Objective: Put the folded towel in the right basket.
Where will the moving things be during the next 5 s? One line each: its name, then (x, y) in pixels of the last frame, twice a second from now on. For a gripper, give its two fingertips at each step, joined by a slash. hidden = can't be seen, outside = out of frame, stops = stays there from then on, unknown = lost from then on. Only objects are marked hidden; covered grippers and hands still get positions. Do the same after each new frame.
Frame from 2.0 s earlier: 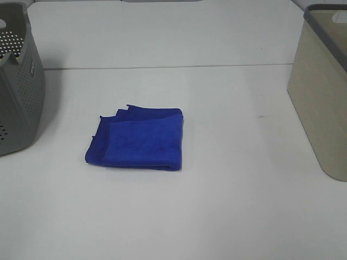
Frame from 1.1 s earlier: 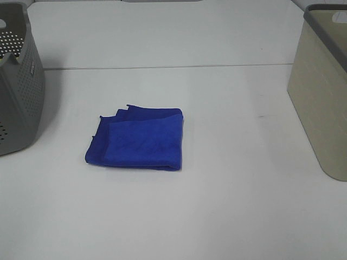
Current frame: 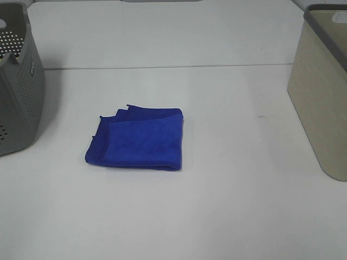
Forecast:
black robot gripper: outside outside outside outside outside outside outside outside outside (179, 106)/(211, 122) (181, 125)/(212, 140)

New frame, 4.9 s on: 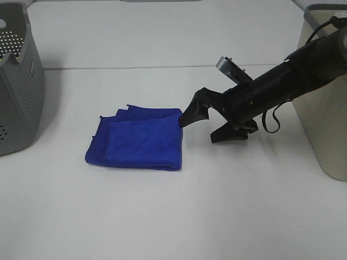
folded blue towel: (138, 139) (138, 139) (138, 139) (120, 141) (101, 142) (92, 142) (112, 126) (139, 106) (162, 89) hidden hidden
black robot gripper: (180, 124)/(212, 139) (180, 127)/(212, 141) (151, 134)/(187, 144) (123, 140)/(162, 151) (95, 147)/(137, 158) (91, 145)/(122, 160) (108, 121)/(130, 133) (131, 90)/(144, 98) (150, 63)/(156, 67) outside outside

